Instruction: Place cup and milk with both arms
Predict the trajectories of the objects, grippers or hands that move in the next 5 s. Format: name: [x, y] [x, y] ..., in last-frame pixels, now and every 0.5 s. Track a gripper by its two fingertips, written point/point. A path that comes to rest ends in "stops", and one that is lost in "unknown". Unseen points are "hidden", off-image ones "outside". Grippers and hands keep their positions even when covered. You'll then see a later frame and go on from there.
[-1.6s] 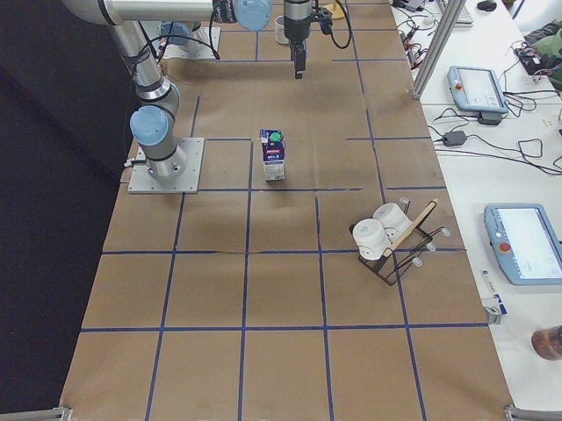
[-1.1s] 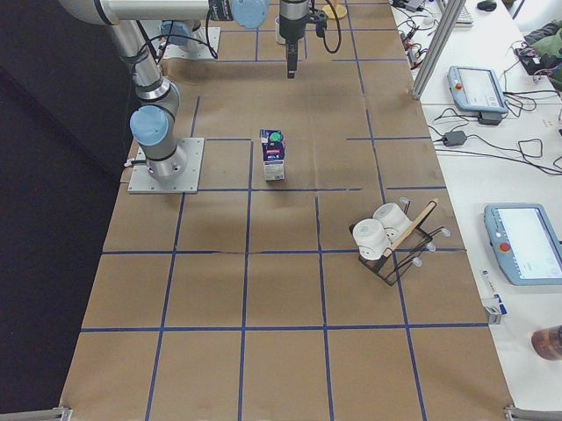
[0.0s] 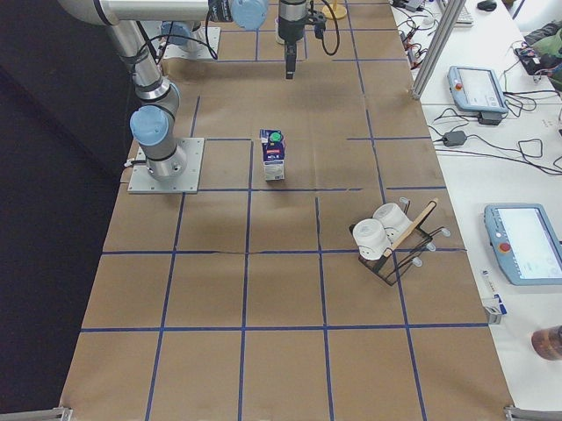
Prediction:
white mug: [284, 30] [284, 30] [284, 30] [284, 30] [285, 30] [285, 29] [285, 29] [285, 29] hidden hidden [317, 48]
robot's left gripper: outside/[295, 0] outside/[289, 5] outside/[286, 9] [282, 5]/[283, 14] [285, 7]/[287, 17] [287, 11]/[287, 21] [286, 16]/[286, 25] [286, 22]/[287, 26] [290, 19]/[290, 20] [302, 22]/[302, 22] [319, 43]/[319, 43]

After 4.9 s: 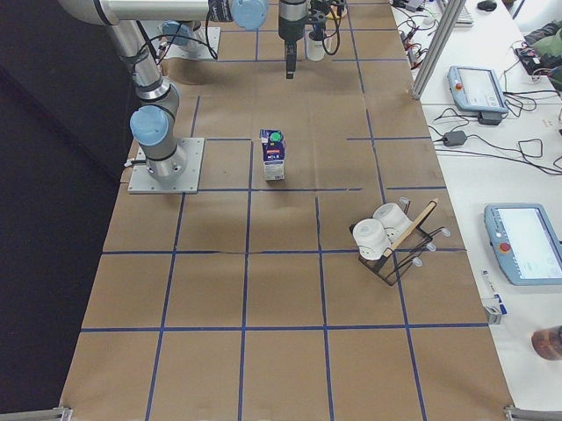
white mug: [316, 46] [328, 60] [340, 72] [341, 77] stops
robot's left gripper: [317, 41]/[317, 41] [332, 58]/[332, 59] [339, 65]/[339, 66] [340, 71]/[340, 71] [340, 72]/[340, 73] [341, 66]/[340, 72] [337, 43]/[335, 55] [322, 14]/[318, 25] outside/[302, 1] outside outside
robot's right gripper: [289, 61]/[289, 78] [289, 61]/[289, 78] [289, 61]/[289, 78] [289, 61]/[289, 78] [289, 61]/[289, 78] [289, 61]/[290, 79] [293, 75]/[293, 93] [286, 94]/[288, 114] [273, 110]/[276, 130] [272, 126]/[275, 146] [270, 127]/[273, 147]

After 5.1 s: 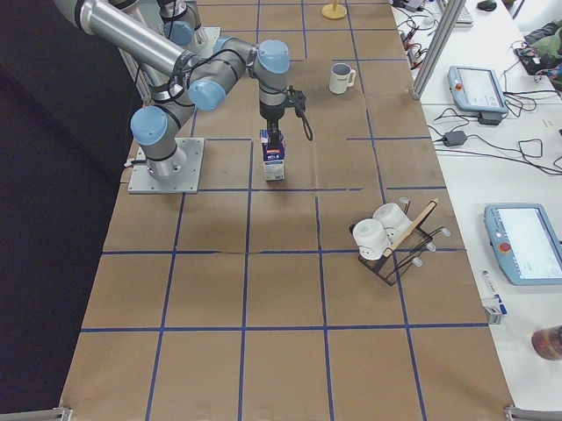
blue and white milk carton: [273, 155] [273, 155] [274, 155] [280, 152] [296, 138] [311, 121] [324, 98] [333, 84] [338, 83] stops
robot's right gripper: [270, 128]/[272, 148] [269, 131]/[270, 151] [272, 135]/[273, 152] [278, 139]/[278, 147] [291, 126]/[292, 134] [316, 104]/[317, 111] [326, 78]/[327, 85] [341, 68]/[341, 74] [350, 64]/[350, 69] [343, 71]/[343, 76] [346, 66]/[345, 76]

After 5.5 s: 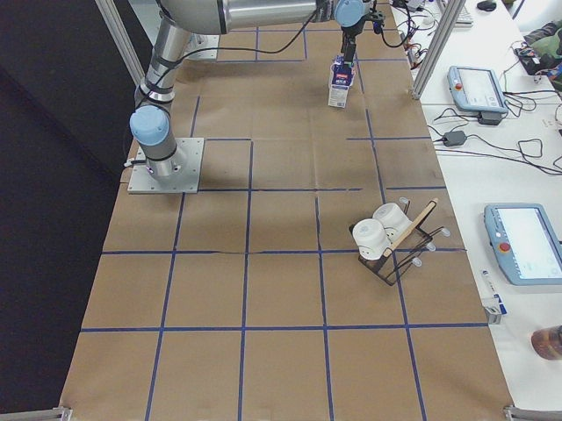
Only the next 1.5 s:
robot's right gripper: [343, 55]/[344, 69] [320, 57]/[321, 73] [300, 59]/[300, 76] [300, 61]/[299, 78]

